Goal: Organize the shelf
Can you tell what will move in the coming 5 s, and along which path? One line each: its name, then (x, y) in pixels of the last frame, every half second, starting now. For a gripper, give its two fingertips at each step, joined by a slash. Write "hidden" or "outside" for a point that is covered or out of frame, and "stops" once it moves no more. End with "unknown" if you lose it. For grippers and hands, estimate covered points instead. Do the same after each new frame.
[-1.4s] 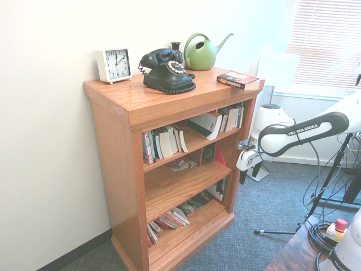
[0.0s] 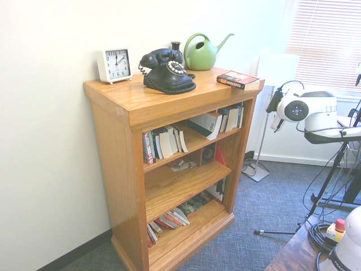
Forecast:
red and black paperback book: (238, 80) (238, 80) (238, 80) (238, 80) (238, 80) (238, 80) (238, 79) (250, 87) (258, 100) (240, 123) (221, 138)
robot gripper: (278, 112)/(275, 132) (270, 89)/(265, 110) (259, 80)/(253, 100) (250, 77)/(245, 96) (244, 77)/(240, 94) (245, 80)/(243, 90) (245, 81)/(243, 88) (259, 88)/(256, 95) (269, 99)/(266, 106) (252, 120)/(248, 126) (233, 133)/(230, 139)

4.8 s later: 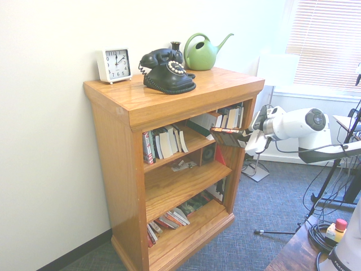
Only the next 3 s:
red and black paperback book: (228, 137) (211, 139) (200, 138) (191, 137) (186, 136) stops
robot gripper: (241, 133)/(237, 139) (222, 134)/(218, 138) (210, 133)/(205, 136) (200, 132)/(195, 134) (193, 133)/(188, 136) (197, 131)/(189, 138) (200, 130)/(190, 139)

